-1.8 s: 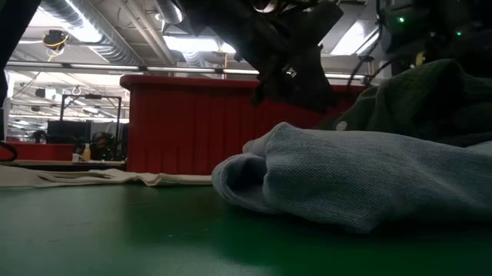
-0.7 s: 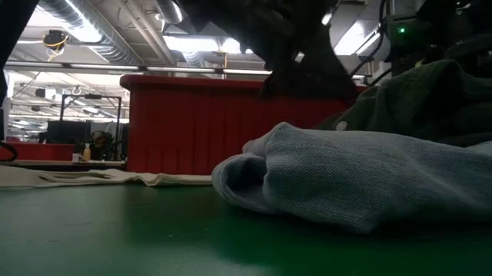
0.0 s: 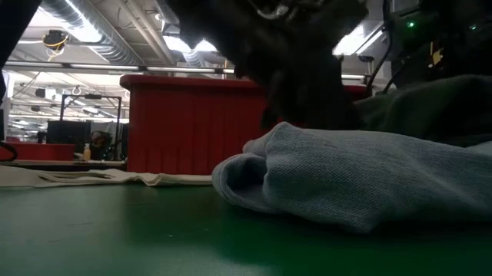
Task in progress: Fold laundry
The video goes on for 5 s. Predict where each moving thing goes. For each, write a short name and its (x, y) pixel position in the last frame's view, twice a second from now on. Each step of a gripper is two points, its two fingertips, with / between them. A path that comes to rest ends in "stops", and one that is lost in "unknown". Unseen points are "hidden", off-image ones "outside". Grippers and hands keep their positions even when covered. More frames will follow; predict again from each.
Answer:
dark green shirt: (429, 114) (423, 114) (419, 114) (419, 114) (421, 112) (423, 109) (410, 94) (391, 90) (374, 104) (369, 108) (368, 107)
robot's left gripper: (354, 140)/(366, 133) (354, 122)/(364, 114) (316, 78)/(323, 63) (305, 135)/(322, 117) (320, 159)/(346, 138) (357, 130)/(361, 124) (337, 61)/(337, 59) (272, 50)/(273, 48) (262, 104)/(271, 93) (224, 120)/(240, 101) (217, 87)/(228, 68)
robot's right gripper: outside outside outside outside outside outside outside outside outside (440, 98)/(438, 110) (385, 85)/(383, 99)

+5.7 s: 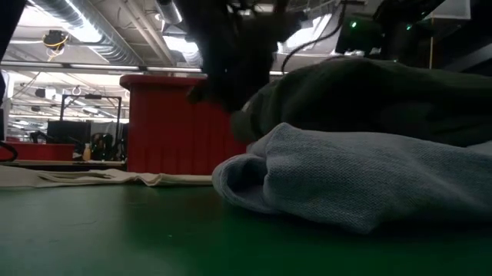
dark green shirt: (367, 106) (363, 106) (361, 106) (366, 105) (372, 104) (377, 109) (383, 114) (388, 120) (381, 116) (377, 114) (377, 114)
robot's left gripper: (257, 132)/(271, 126) (246, 152)/(259, 149) (252, 117)/(265, 110) (276, 102)/(290, 92) (278, 100)/(292, 89) (316, 44)/(331, 17) (315, 59)/(332, 36) (318, 175)/(340, 169) (322, 100)/(341, 81) (331, 71)/(349, 51) (331, 86)/(348, 70)
robot's right gripper: (374, 142)/(374, 145) (388, 141)/(386, 141) (401, 89)/(398, 98) (446, 122)/(435, 134) outside/(486, 151) (462, 90)/(449, 103) outside/(471, 87) outside outside (485, 75)/(467, 75) (441, 109)/(437, 115)

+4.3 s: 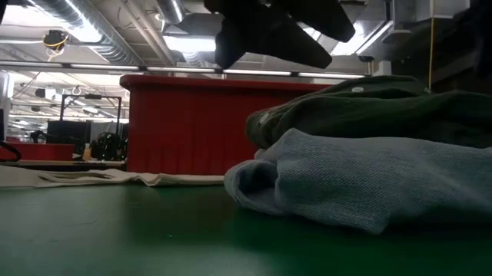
robot's left gripper: (330, 61)/(349, 36) (332, 84)/(348, 67) (331, 86)/(348, 70) (331, 85)/(348, 69) (331, 85)/(348, 69) (331, 85)/(347, 70) (331, 85)/(347, 70) (331, 85)/(347, 70) (330, 86)/(347, 70) (327, 88)/(343, 74) (326, 90)/(342, 77)
robot's right gripper: outside/(490, 76) (455, 93)/(444, 95) (423, 123)/(424, 132) (413, 110)/(413, 123) (404, 98)/(403, 114) (410, 100)/(410, 102) (410, 99)/(410, 102) (402, 97)/(405, 112) (396, 117)/(400, 131) (398, 105)/(398, 107) (442, 78)/(442, 79)

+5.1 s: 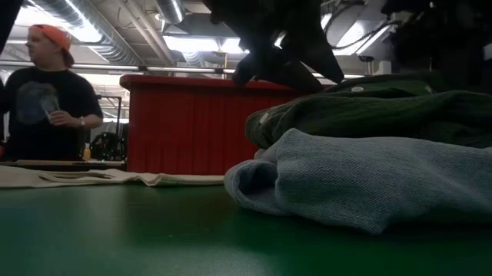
robot's left gripper: (325, 92)/(341, 79) (312, 107)/(326, 98) (284, 126)/(297, 121) (285, 116)/(297, 110) (287, 88)/(299, 79) (289, 86)/(301, 76) (288, 80)/(302, 68) stops
robot's right gripper: (460, 83)/(460, 83) (476, 106)/(476, 107) (473, 106)/(473, 107) (481, 102)/(484, 110) (481, 101)/(482, 109) outside outside (487, 103)/(480, 108) (476, 119)/(470, 123) (449, 105)/(444, 109) (463, 105)/(462, 105)

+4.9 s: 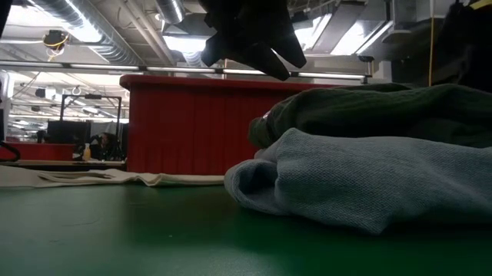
robot's left gripper: (289, 77)/(303, 66) (296, 67)/(311, 53) (299, 75)/(315, 59) (273, 141)/(287, 136) (295, 73)/(309, 62) (307, 80)/(321, 73) (274, 128)/(286, 127) (264, 148)/(276, 149) (280, 114)/(293, 112) (286, 98)/(299, 94) (286, 98)/(300, 94)
robot's right gripper: (450, 106)/(450, 107) (488, 88)/(488, 89) outside outside outside (443, 59)/(442, 66) (434, 101)/(433, 102) (480, 172)/(475, 167) (468, 116)/(464, 113) (403, 109)/(402, 108) (481, 154)/(472, 156)

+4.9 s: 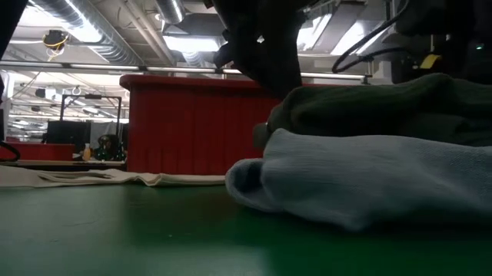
robot's left gripper: (286, 98)/(300, 94) (287, 98)/(300, 94) (356, 81)/(375, 70) (351, 148)/(370, 143) (355, 70)/(373, 56) (374, 41)/(401, 15) (332, 135)/(354, 132) (324, 144)/(344, 142) (338, 52)/(361, 33) outside (281, 19)/(291, 16)
robot's right gripper: (470, 154)/(463, 155) (467, 131)/(459, 132) (403, 126)/(401, 127) (449, 171)/(444, 169) (434, 109)/(429, 111) outside outside outside outside outside (423, 45)/(406, 41)

